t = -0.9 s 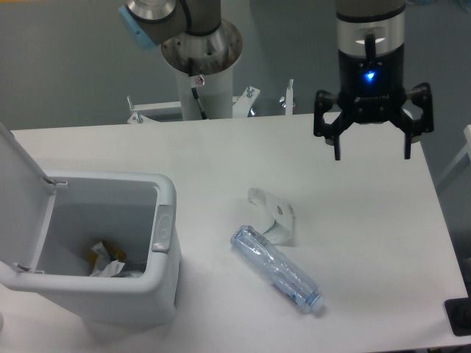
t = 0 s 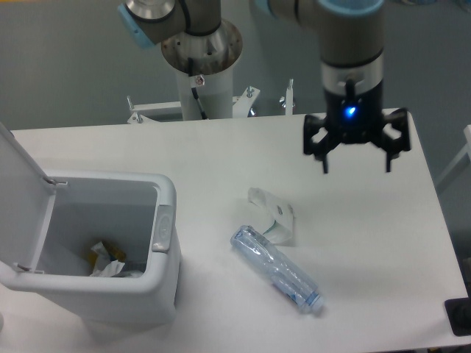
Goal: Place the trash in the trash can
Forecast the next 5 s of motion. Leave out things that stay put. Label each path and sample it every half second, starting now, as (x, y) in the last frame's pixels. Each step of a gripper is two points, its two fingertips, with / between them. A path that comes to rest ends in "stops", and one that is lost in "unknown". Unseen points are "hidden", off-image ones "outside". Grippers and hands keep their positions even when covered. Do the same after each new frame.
white crumpled wrapper: (274, 215) (274, 215) (274, 215) (279, 218) (289, 220) (305, 224) (229, 229) (125, 235) (113, 245) (124, 253) (124, 253)
gripper: (383, 168)/(327, 168) (331, 203)/(284, 200) (304, 214)/(264, 212) (281, 214)/(281, 214) (297, 214)/(297, 214) (331, 212)/(331, 212) (252, 210)/(252, 210) (117, 188)/(114, 188) (142, 201)/(77, 194) (292, 234)/(251, 252) (318, 257)/(288, 280)

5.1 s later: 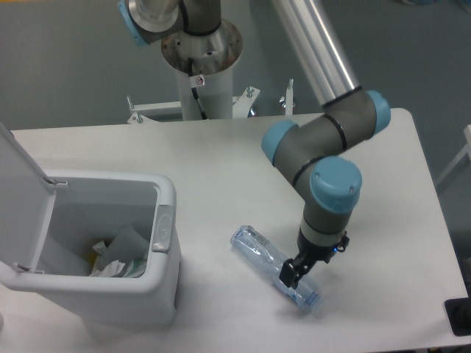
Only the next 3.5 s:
clear plastic bottle: (277, 269) (277, 269) (277, 269) (279, 265) (301, 262) (284, 260) (171, 235) (93, 232)
gripper: (325, 262)/(295, 286) (319, 272)/(289, 297) (314, 278)/(284, 302) (307, 282)/(290, 296) (333, 276)/(314, 290) (338, 279)/(307, 291) (180, 248)/(134, 251) (117, 259)/(51, 259)

